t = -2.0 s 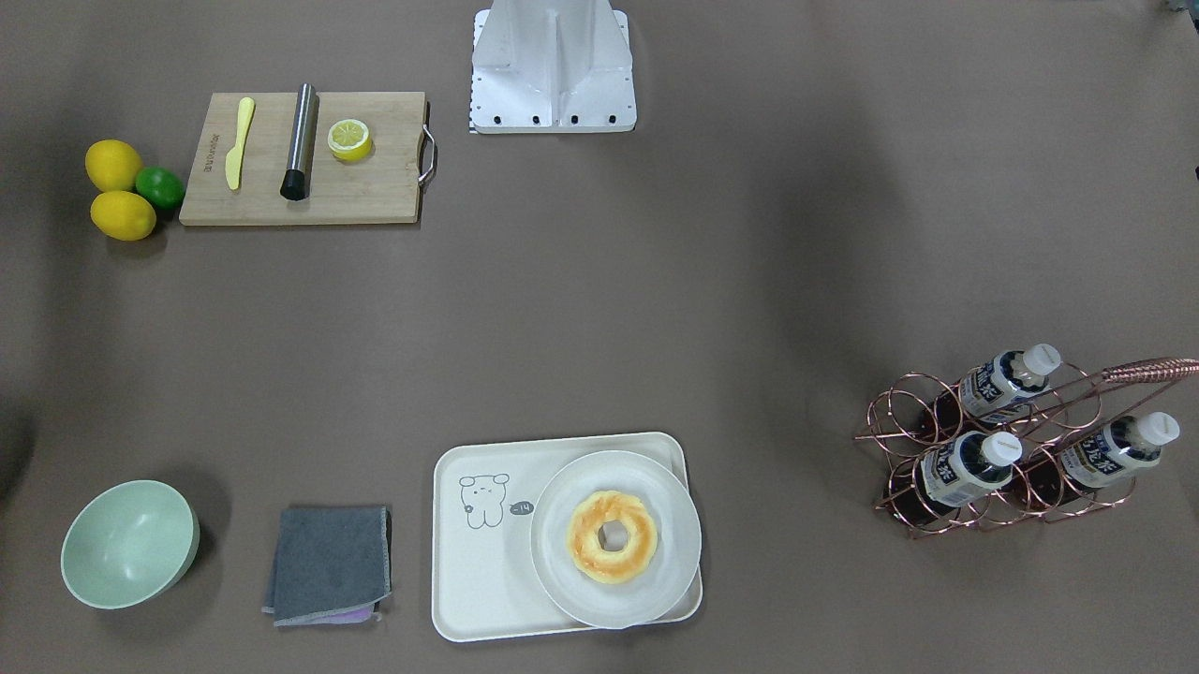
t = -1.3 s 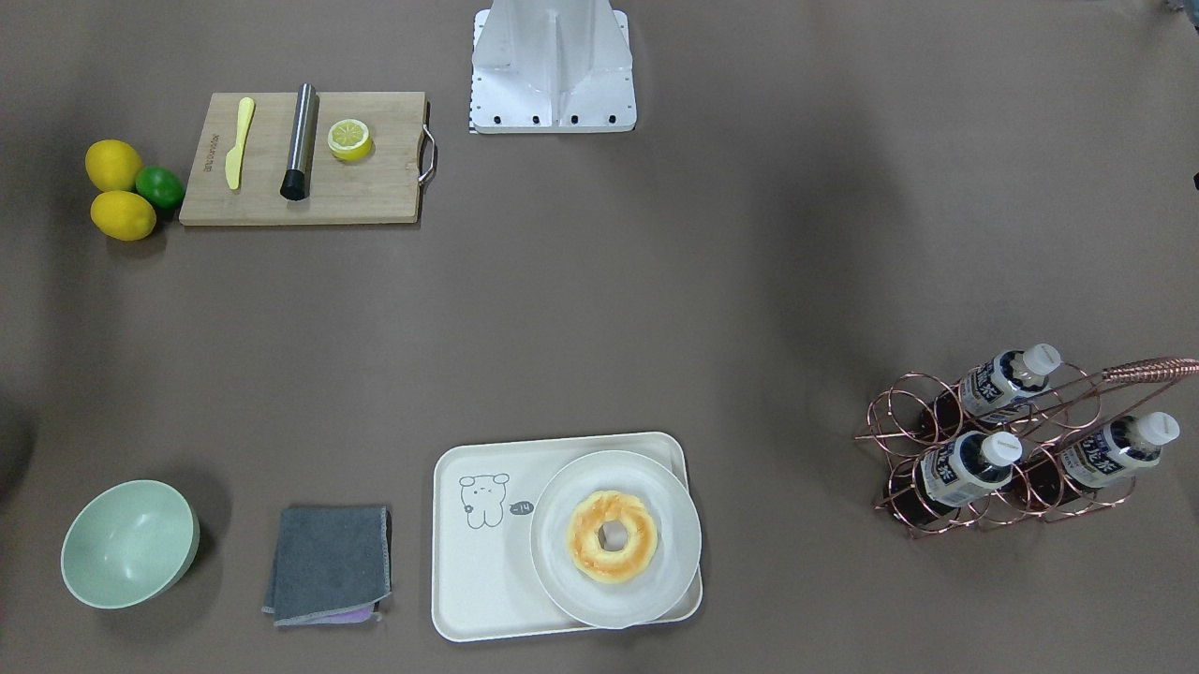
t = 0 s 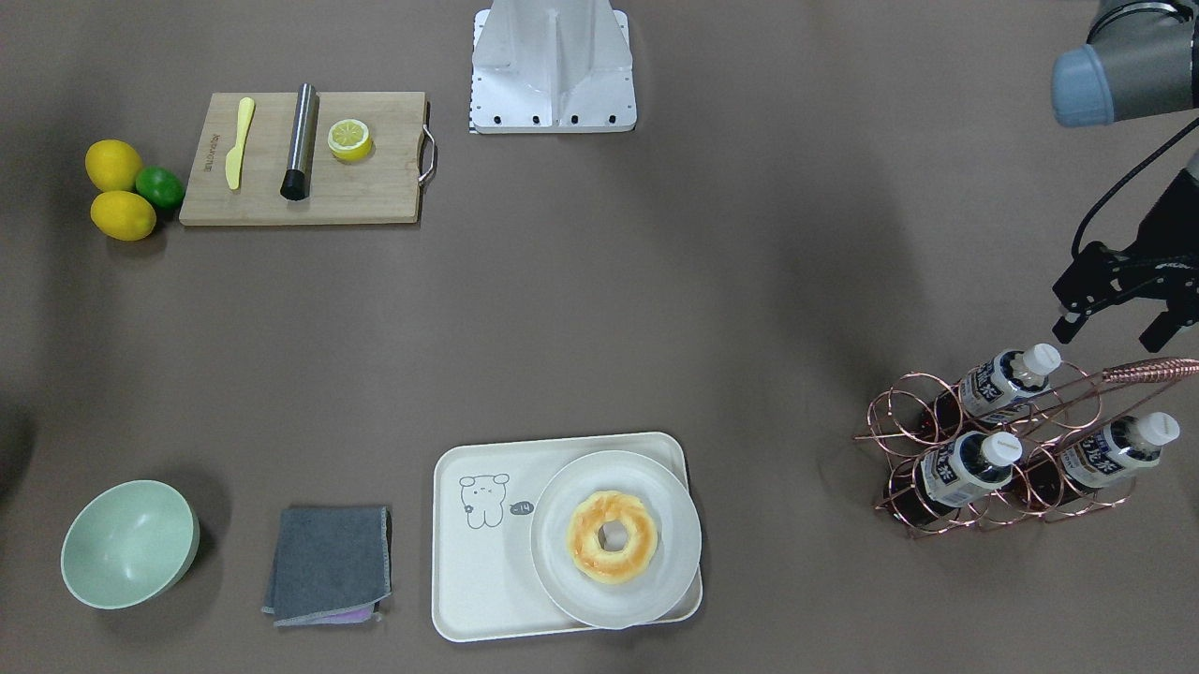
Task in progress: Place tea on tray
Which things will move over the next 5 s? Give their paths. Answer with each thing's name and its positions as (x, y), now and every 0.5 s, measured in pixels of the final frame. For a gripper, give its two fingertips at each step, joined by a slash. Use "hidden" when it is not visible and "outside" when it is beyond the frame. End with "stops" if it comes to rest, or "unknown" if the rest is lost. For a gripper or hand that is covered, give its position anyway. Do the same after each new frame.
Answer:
dark tea bottle with white cap: (984, 391) (984, 391) (984, 391) (995, 386) (1023, 371) (896, 325) (769, 279) (669, 246) (610, 234) (568, 225) (570, 225)
dark tea bottle with white cap: (1096, 459) (1096, 459) (1096, 459) (1095, 456) (1092, 447) (1089, 443) stops
robot's left gripper: (1143, 346)/(1062, 338) (1098, 360)/(1021, 354) (1064, 363)/(1004, 358) (1043, 362)/(1015, 360) (1099, 343)/(1070, 339) (1121, 261)/(1089, 256) (870, 205)/(838, 203) (665, 206)/(635, 207) (592, 191)/(564, 191) (580, 181)/(553, 182) (583, 182)/(556, 183)

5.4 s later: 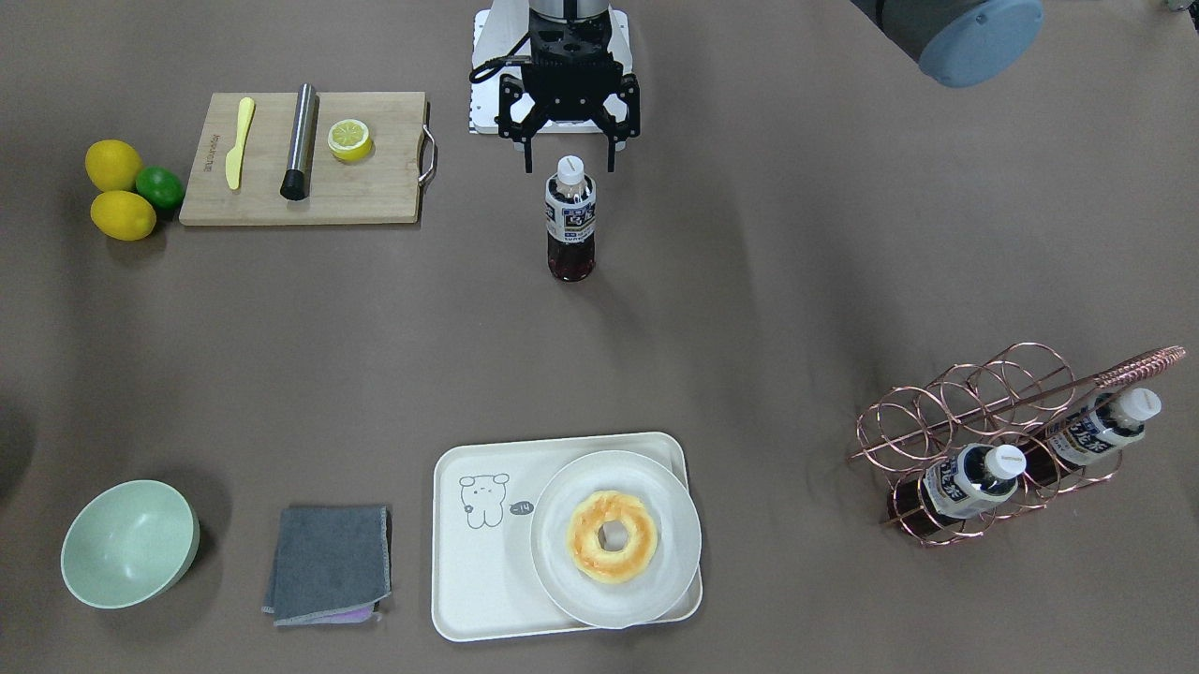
dark tea bottle with white cap: (571, 225) (571, 225) (571, 225) (571, 225) (571, 225) (571, 225) (567, 232) (563, 240) (519, 362) (480, 465) (458, 522)
robot's left gripper: (607, 172)/(538, 172) (763, 184)/(681, 179) (969, 206)/(882, 197) (1110, 237)/(1020, 220) (1131, 255)/(1043, 237) (1133, 253)/(1046, 235) (1133, 253)/(1047, 235) (1133, 254)/(1047, 237) (1132, 250)/(1045, 232) (1122, 235)/(1038, 218) (1115, 238)/(1034, 221)
robot's right gripper: outside (29, 201)/outside (333, 156)/(249, 168) (518, 124)/(436, 129) (589, 143)/(512, 144) (600, 166)/(532, 167) (586, 175)/(544, 176) (576, 185)/(549, 186) (519, 271)/(488, 272) (485, 458)/(450, 460) (460, 495)/(424, 498)

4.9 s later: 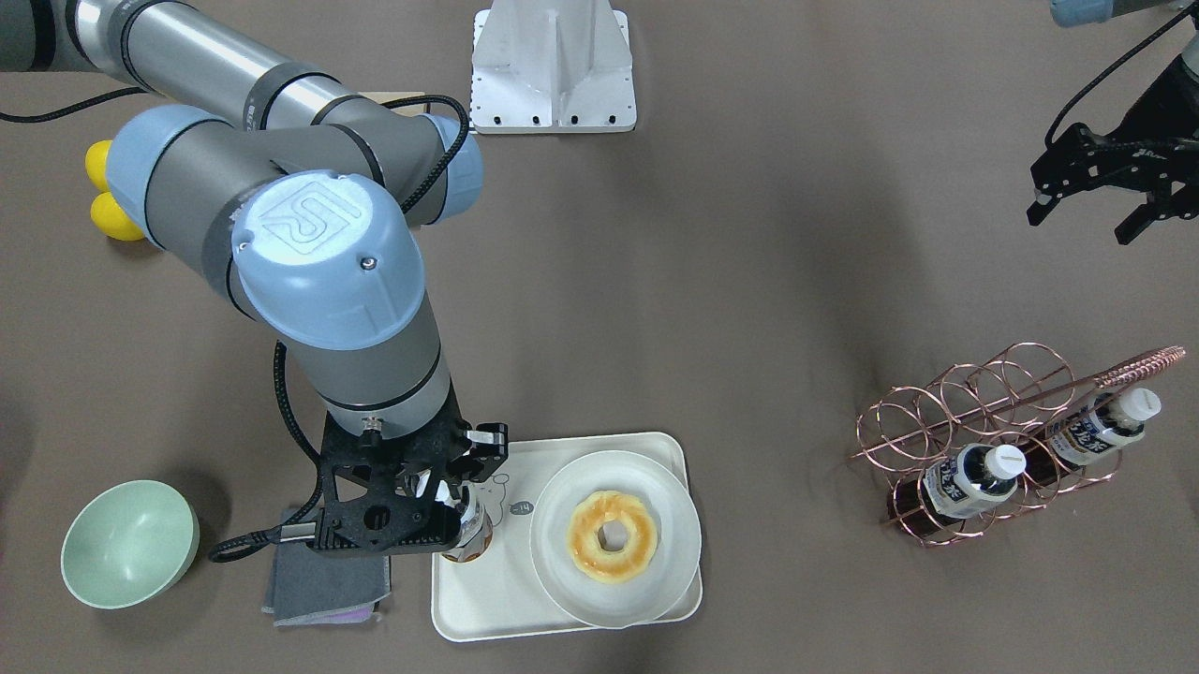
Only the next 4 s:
robot's left gripper: (1116, 238)/(1034, 220) (1114, 238)/(1033, 220) (1113, 238)/(1032, 220) (1118, 232)/(1038, 216) outside/(1151, 195) outside outside outside outside
robot's right gripper: (456, 495)/(420, 498) (470, 501)/(436, 504) (483, 498)/(419, 505) (406, 448)/(306, 461) (112, 348)/(9, 374) outside outside outside outside

